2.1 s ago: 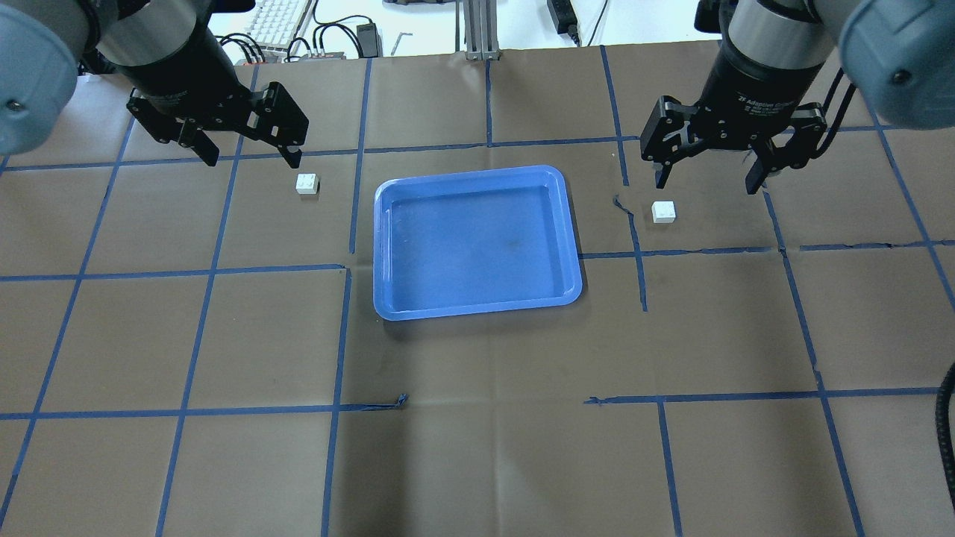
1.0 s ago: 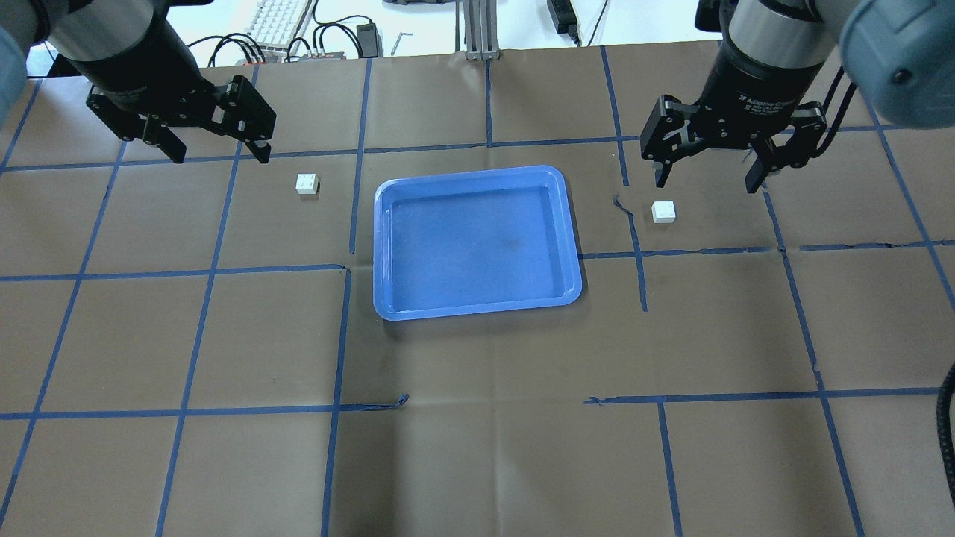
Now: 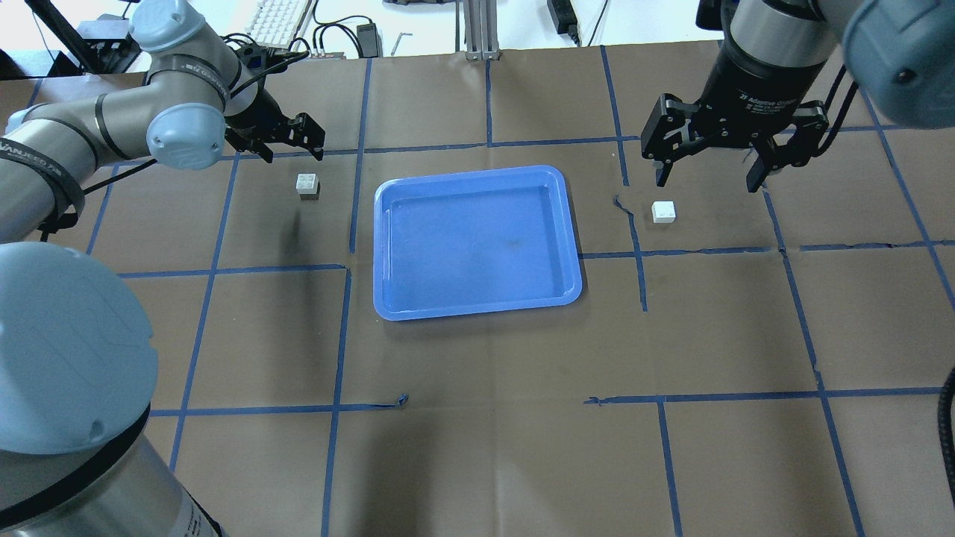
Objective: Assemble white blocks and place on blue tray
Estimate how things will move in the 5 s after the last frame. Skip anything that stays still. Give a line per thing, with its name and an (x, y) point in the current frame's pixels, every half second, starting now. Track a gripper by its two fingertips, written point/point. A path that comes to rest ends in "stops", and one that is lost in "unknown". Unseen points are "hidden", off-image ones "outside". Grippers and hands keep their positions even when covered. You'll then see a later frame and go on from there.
white block: (307, 185) (307, 185) (314, 175) (324, 159) hidden hidden hidden (460, 245) stops
robot's left gripper: (272, 157)/(317, 154) (291, 180)/(332, 178) (300, 185)/(320, 185) (313, 161)/(331, 164) (406, 169)/(420, 182) (443, 215)/(448, 233) (456, 233)/(459, 250) (458, 237)/(461, 255) (448, 211)/(454, 254) (401, 197)/(411, 245) (349, 197)/(363, 252)
robot's right gripper: (662, 181)/(745, 187) (664, 182)/(746, 187) (674, 176)/(752, 169) (703, 166)/(767, 142) (722, 161)/(757, 118) (733, 168)/(738, 118) (720, 178)/(711, 131) (705, 197)/(690, 152) (687, 209)/(673, 166) (676, 232)/(663, 190) (673, 234)/(662, 194)

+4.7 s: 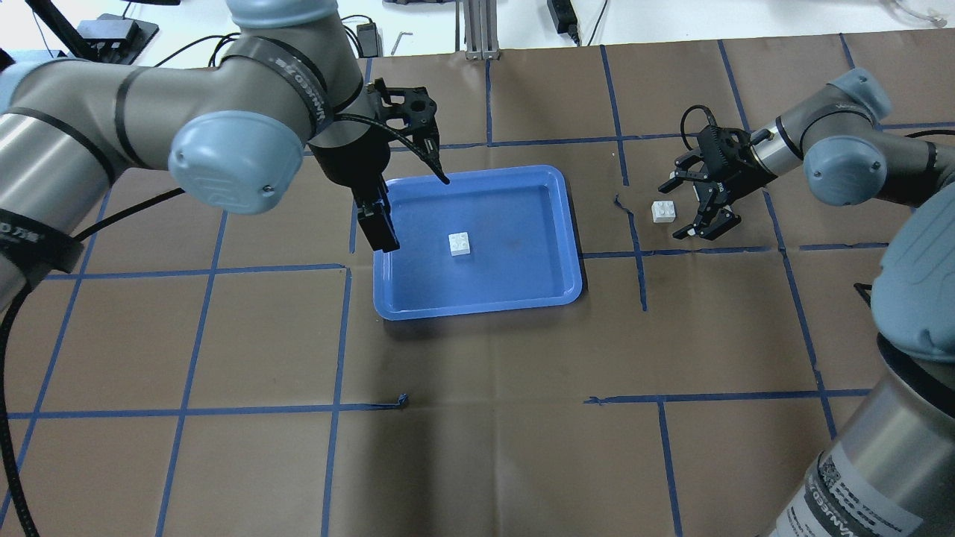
white block: (662, 212) (662, 212) (665, 207) (656, 189) (609, 178) (544, 193) (501, 212) (489, 228) (484, 237) stops
robot's left gripper: (380, 197)/(391, 248) (334, 194)/(350, 248) (288, 187)/(330, 227) (266, 196)/(333, 209) (260, 198)/(331, 206) (258, 201)/(330, 201) (251, 202)/(327, 197) (243, 203)/(319, 199) stops
robot's right gripper: (675, 235)/(663, 193) (671, 231)/(662, 196) (667, 219)/(663, 202) (666, 198)/(663, 181) (611, 186)/(608, 168) (535, 198)/(533, 179) (499, 222)/(498, 204) (487, 239)/(487, 222) (483, 246)/(483, 229) stops

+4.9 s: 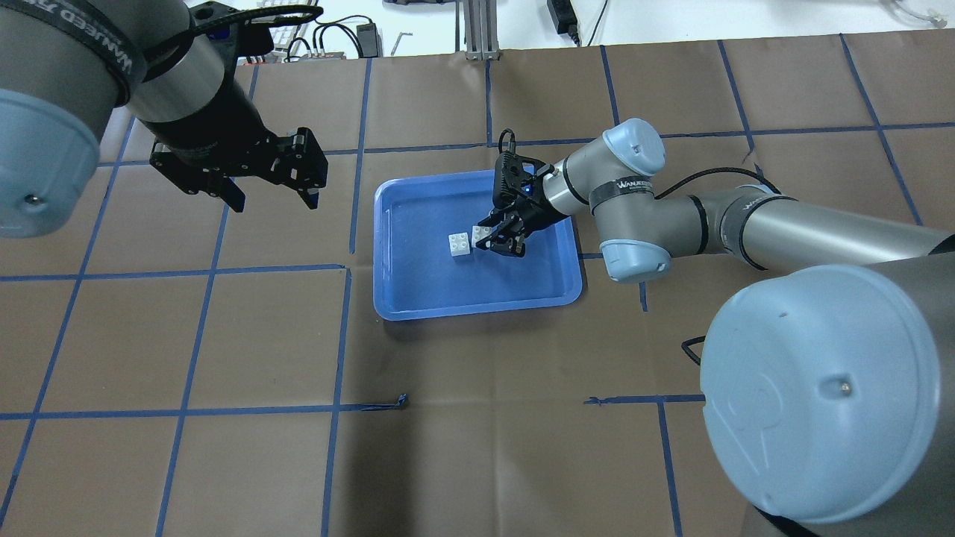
robot's left gripper: (246, 205)/(313, 202) (257, 208)/(307, 205) (276, 206)/(289, 205) (243, 205)/(307, 201) (234, 204)/(312, 199) stops
robot's right gripper: (481, 245)/(482, 228) (477, 246)/(479, 229) (477, 247)/(478, 231) (477, 249)/(479, 233) (477, 249)/(478, 232) (476, 251)/(478, 229) (476, 252)/(479, 226) (488, 240)/(504, 200) (533, 222)/(566, 190) (605, 205)/(659, 188) (657, 165)/(731, 164)

